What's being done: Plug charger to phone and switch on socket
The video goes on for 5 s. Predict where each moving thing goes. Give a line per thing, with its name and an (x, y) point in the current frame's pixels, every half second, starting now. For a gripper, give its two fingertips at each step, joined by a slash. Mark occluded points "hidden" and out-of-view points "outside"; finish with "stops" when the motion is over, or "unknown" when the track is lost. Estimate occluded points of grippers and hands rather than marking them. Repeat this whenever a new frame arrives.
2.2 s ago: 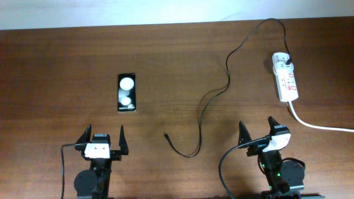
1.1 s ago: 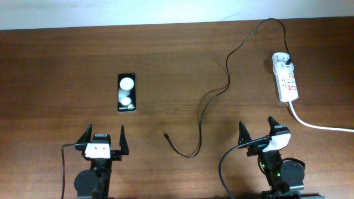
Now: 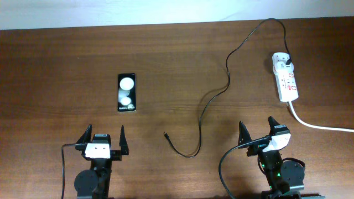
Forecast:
robot's left gripper: (91, 126)/(122, 126) (90, 124)/(121, 125) (75, 118)/(115, 124) (71, 63)/(112, 74) (106, 64)/(133, 68) (130, 87)/(130, 87) (126, 93)/(126, 93) (125, 94)/(126, 94) (120, 95)/(131, 94) (114, 96)/(137, 93) (114, 97)/(137, 95)

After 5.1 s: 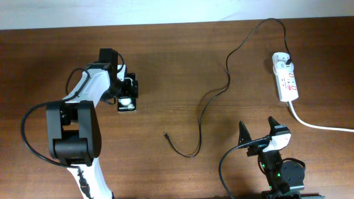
black Galaxy phone: (127, 92) (126, 92) (125, 92) (125, 92) (126, 92) (129, 96) (136, 104) (144, 105) stops
robot's left gripper: (114, 97)/(137, 95) (113, 97)/(137, 96) (113, 94)/(137, 92) (116, 96)/(139, 94) (116, 97)/(139, 94) (119, 99)/(137, 97) (129, 109)/(147, 108) (138, 110)/(159, 109) (135, 102)/(159, 102) (130, 100)/(154, 101) (132, 104)/(156, 104)

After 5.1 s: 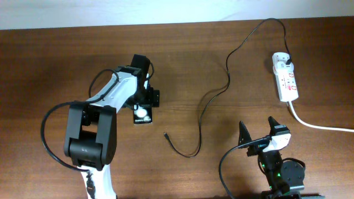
black Galaxy phone: (142, 104) (142, 104) (146, 103) (148, 104) stops
robot's left gripper: (132, 105)/(156, 105) (134, 105)/(155, 102) (139, 102)/(160, 102) (140, 105)/(163, 105) (140, 107)/(163, 105) (141, 106)/(162, 104) (142, 105)/(161, 103) stops

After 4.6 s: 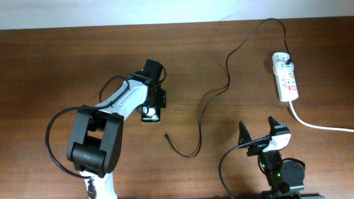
robot's left gripper: (143, 103)/(162, 103) (141, 104)/(163, 104) (140, 104)/(164, 104) (139, 104)/(163, 104) (139, 105)/(163, 105) (141, 105)/(162, 105) (141, 107)/(159, 106) (150, 103)/(163, 99) stops
robot's right gripper: (241, 122)/(269, 118) (241, 122)/(269, 118) (241, 122)/(269, 118) (241, 122)/(269, 118) (241, 122)/(269, 118) (241, 122)/(269, 118) (241, 122)/(269, 118) (241, 122)/(269, 118) (240, 122)/(266, 115) (216, 88)/(236, 90) (189, 96)/(209, 99)

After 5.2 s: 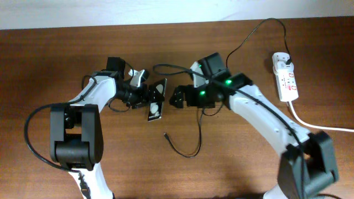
black Galaxy phone: (157, 100) (155, 98) (155, 98) (155, 93) (149, 79) (141, 85) (143, 85) (150, 80) (148, 80) (147, 84) (147, 91)
robot's left gripper: (152, 102)/(164, 99) (151, 101)/(162, 97) (151, 101)/(162, 97) (151, 101)/(163, 96) (153, 80)/(152, 79) (151, 76)/(149, 76) (153, 77)/(152, 75) (151, 73)/(153, 74) (152, 74)/(153, 74) (155, 75)/(156, 75) (151, 87)/(152, 87)
robot's right gripper: (170, 102)/(191, 103) (153, 106)/(165, 107) (153, 107)/(160, 108) (157, 107)/(157, 107) (150, 94)/(150, 94) (149, 99)/(149, 99) (147, 101)/(147, 101) (153, 96)/(153, 96) (152, 95)/(152, 95) (154, 95)/(154, 95) (166, 87)/(169, 90)

